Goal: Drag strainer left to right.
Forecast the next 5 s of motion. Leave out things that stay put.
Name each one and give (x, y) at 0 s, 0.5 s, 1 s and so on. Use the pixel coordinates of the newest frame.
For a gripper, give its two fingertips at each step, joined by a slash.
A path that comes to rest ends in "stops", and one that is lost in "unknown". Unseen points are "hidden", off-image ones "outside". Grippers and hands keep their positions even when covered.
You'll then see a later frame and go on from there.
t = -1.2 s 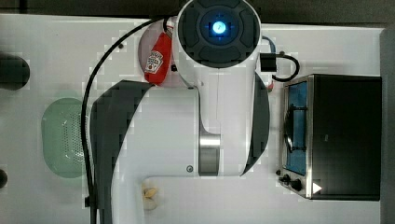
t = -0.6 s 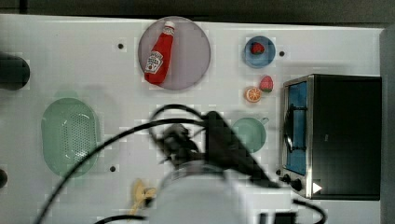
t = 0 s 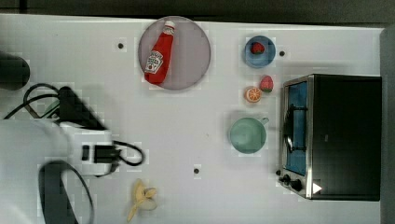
green oval strainer: (70, 137) (70, 137) (70, 137) (72, 137) (74, 136) (79, 135) (100, 132) (128, 130) (156, 128) (178, 129) (186, 132)
gripper: (110, 153)/(84, 123) (79, 158)/(68, 127) (70, 141)/(65, 110) (93, 154)/(93, 129) (104, 153)/(104, 129) (100, 147)/(100, 123) (122, 147)/(123, 123) (150, 139)/(154, 114) (176, 133)/(179, 108) (195, 136)/(197, 112) (206, 136)/(205, 112)

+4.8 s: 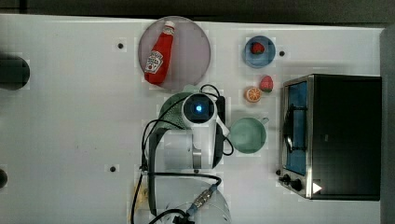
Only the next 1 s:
gripper: (201, 137)/(202, 112) (198, 132)/(194, 106) (194, 114)/(176, 88)

